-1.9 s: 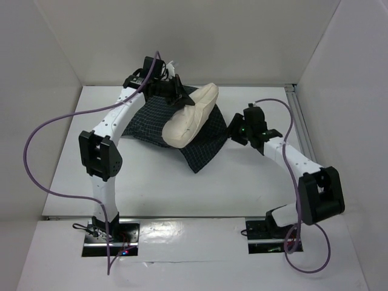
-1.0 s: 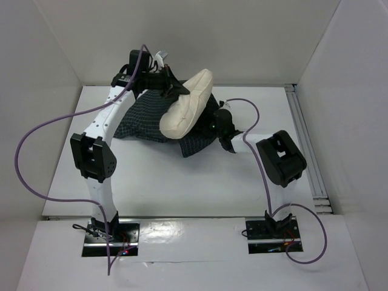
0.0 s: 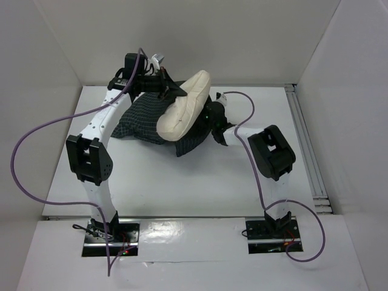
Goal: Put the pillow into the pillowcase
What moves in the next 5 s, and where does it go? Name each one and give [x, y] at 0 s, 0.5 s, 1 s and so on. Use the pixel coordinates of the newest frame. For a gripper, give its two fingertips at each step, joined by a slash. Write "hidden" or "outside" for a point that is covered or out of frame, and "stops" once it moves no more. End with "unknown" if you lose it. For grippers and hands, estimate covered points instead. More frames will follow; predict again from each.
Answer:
cream pillow: [178, 107] [177, 108] [174, 111] [173, 117] [171, 119] [170, 115] [170, 115] [175, 120] [180, 129] [183, 135] [184, 137]
dark checked pillowcase: [165, 117] [165, 117] [168, 120] [170, 122] [168, 123] [165, 119] [165, 117] [171, 119] [173, 121] stops
robot's left gripper: [187, 95]/[187, 95] [186, 95]/[186, 95] [184, 99]/[184, 99] [182, 106]/[182, 106] [180, 108]/[180, 108] [180, 104]/[180, 104] [178, 103]/[178, 103] [177, 109]/[177, 109] [186, 124]/[186, 124] [193, 138]/[193, 138] [197, 136]/[197, 136]
robot's right gripper: [189, 112]/[193, 114] [195, 119]/[195, 119] [201, 126]/[201, 126] [215, 131]/[215, 131] [193, 131]/[202, 133] [187, 130]/[200, 133] [206, 119]/[206, 119] [216, 113]/[216, 113] [213, 116]/[213, 116] [210, 119]/[210, 119] [218, 127]/[218, 127]

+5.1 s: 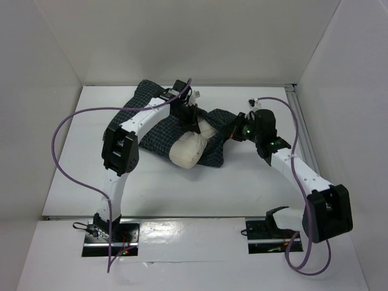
cream pillow: [184, 137] [182, 140] [182, 140] [182, 140] [182, 117] [181, 106] [182, 107] [183, 106] [183, 110] [182, 116] [184, 121]
dark checked pillowcase: [171, 124] [167, 124] [167, 124] [167, 124] [169, 113] [171, 107] [170, 108] [171, 107] [172, 110] [173, 114] [175, 118]
robot's left gripper: [198, 132]/[198, 132] [187, 136]/[198, 135] [182, 150]/[200, 157] [181, 157]/[191, 162] [182, 114]/[182, 114] [189, 114]/[189, 114] [189, 112]/[189, 112] [190, 111]/[190, 111] [194, 112]/[194, 112] [201, 123]/[201, 123] [202, 131]/[210, 130]
robot's right gripper: [221, 129]/[221, 129] [224, 130]/[231, 133] [224, 133]/[238, 138] [225, 137]/[239, 143] [213, 134]/[223, 138] [201, 121]/[210, 125] [201, 116]/[206, 119] [204, 114]/[204, 114] [203, 124]/[203, 124] [194, 131]/[194, 131] [209, 141]/[212, 141]

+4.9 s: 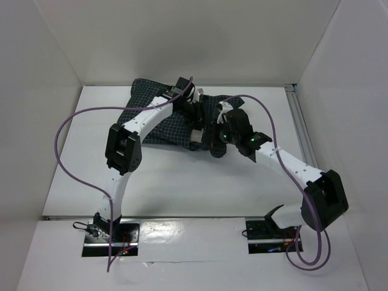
robot's left gripper: [204, 130]/[208, 129] [199, 130]/[199, 130] [194, 135]/[194, 135] [193, 137]/[193, 137] [194, 136]/[194, 136] [184, 114]/[184, 114] [147, 124]/[147, 124] [103, 149]/[113, 133] [105, 140]/[115, 127] [114, 131]/[114, 131] [115, 133]/[115, 133]
robot's right gripper: [202, 140]/[203, 140] [213, 140]/[221, 140] [203, 139]/[210, 140] [198, 130]/[198, 130] [206, 138]/[212, 138] [201, 133]/[213, 133] [189, 133]/[189, 133] [201, 123]/[221, 125] [218, 153]/[238, 157] [214, 159]/[233, 164] [213, 161]/[222, 162]

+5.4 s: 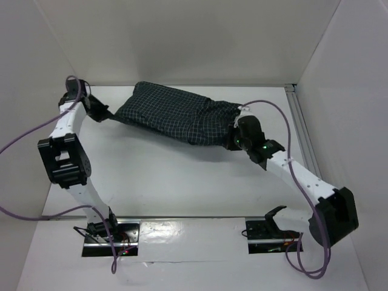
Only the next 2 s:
dark checked pillowcase: [178, 115] [177, 114] [172, 139] [175, 154] [174, 148]
robot's left gripper: [111, 115]/[111, 115] [98, 108]/[98, 108] [79, 87]/[79, 87] [108, 107]/[119, 97] [125, 130]/[126, 130]
robot's right gripper: [225, 141]/[225, 141] [240, 128]/[240, 128] [256, 120]/[256, 120] [242, 116]/[259, 123] [214, 143]/[233, 146]

